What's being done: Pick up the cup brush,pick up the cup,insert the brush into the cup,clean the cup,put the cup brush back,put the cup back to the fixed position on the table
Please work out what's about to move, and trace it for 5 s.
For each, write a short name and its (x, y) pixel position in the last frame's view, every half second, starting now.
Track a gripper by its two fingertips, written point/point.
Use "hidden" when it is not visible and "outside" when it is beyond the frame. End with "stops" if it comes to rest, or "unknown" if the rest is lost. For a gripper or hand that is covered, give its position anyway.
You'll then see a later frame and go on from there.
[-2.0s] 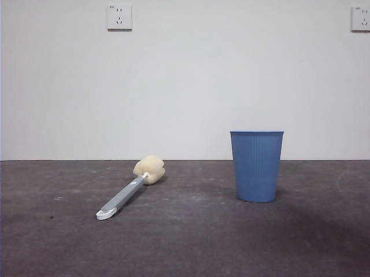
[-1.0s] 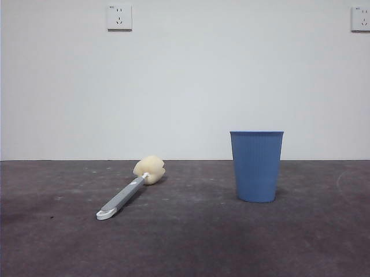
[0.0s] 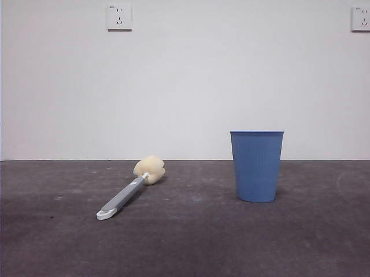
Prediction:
sponge cup brush with grey handle: (134, 185) (134, 185) (134, 185) (134, 185) (134, 185) (140, 185) (125, 110) (69, 50) (49, 81) stops
left gripper: outside outside (27, 91)/(77, 66) (94, 176)/(148, 175) (92, 198)/(134, 203) (108, 202)/(123, 208) (85, 123)/(99, 129) (2, 54)/(14, 58) outside outside outside
right gripper: outside outside outside outside outside outside outside (270, 85)/(327, 115) (251, 141)/(313, 149) (243, 159)/(299, 164) (238, 156)/(290, 161)

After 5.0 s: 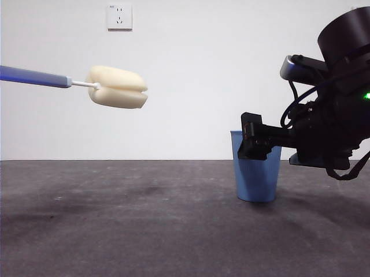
sponge cup brush with grey handle: (51, 81) (53, 78) (64, 79) (100, 103) (134, 112) (158, 125) (165, 148) (149, 155) (188, 148) (166, 156) (101, 116)
blue ribbed plastic cup: (257, 165) (257, 165) (266, 163) (306, 147) (315, 144) (304, 146) (289, 152) (292, 156) (284, 153) (284, 155) (296, 142)
left gripper: outside outside outside (0, 105)/(2, 110) (7, 108)/(11, 112) (41, 127)/(47, 131) (70, 152)/(75, 157) (33, 155)/(39, 160) (102, 149)/(107, 154) (72, 162)/(78, 167) outside
right gripper: (239, 156)/(290, 162) (230, 154)/(277, 159) (243, 160)/(283, 158) (295, 168)/(315, 138) (314, 178)/(322, 133) (307, 183)/(313, 136) (292, 191)/(299, 141) (295, 194)/(300, 143) (288, 193)/(294, 142) (288, 195)/(294, 144) (288, 178)/(302, 132)

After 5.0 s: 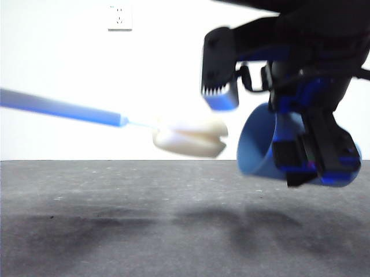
sponge cup brush with grey handle: (101, 117) (102, 97) (116, 141) (120, 184) stops
blue ribbed plastic cup: (297, 148) (285, 17) (278, 6) (278, 6) (278, 6) (256, 55) (252, 139) (256, 162) (257, 163) stops
left gripper: outside (43, 109)/(55, 114) (83, 158)/(98, 165) (91, 202)/(106, 207) (90, 204)/(124, 205) (72, 166)/(113, 162) (47, 61)/(86, 35) (41, 55)/(79, 27) (38, 57)/(77, 30) (34, 60)/(73, 33) (32, 62)/(66, 38)
right gripper: (290, 185)/(302, 137) (250, 12)/(309, 1) (243, 0)/(306, 0) (244, 0)/(307, 0) (244, 0)/(307, 0) (226, 52)/(284, 56) (227, 137)/(274, 136) (232, 161)/(278, 156) (232, 164)/(279, 160) (236, 165)/(283, 164) (270, 123)/(312, 125)

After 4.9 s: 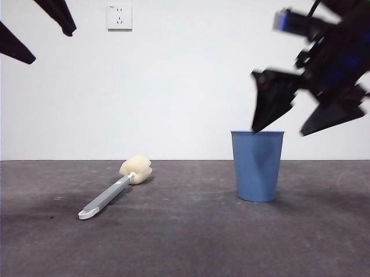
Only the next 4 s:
left gripper: (33, 61)/(71, 35) (26, 64)/(47, 51) (25, 65)/(34, 59) outside outside outside outside outside outside
right gripper: (254, 132)/(302, 134) (331, 88)/(351, 91) (366, 75)/(369, 78) (368, 77)/(369, 80) stops

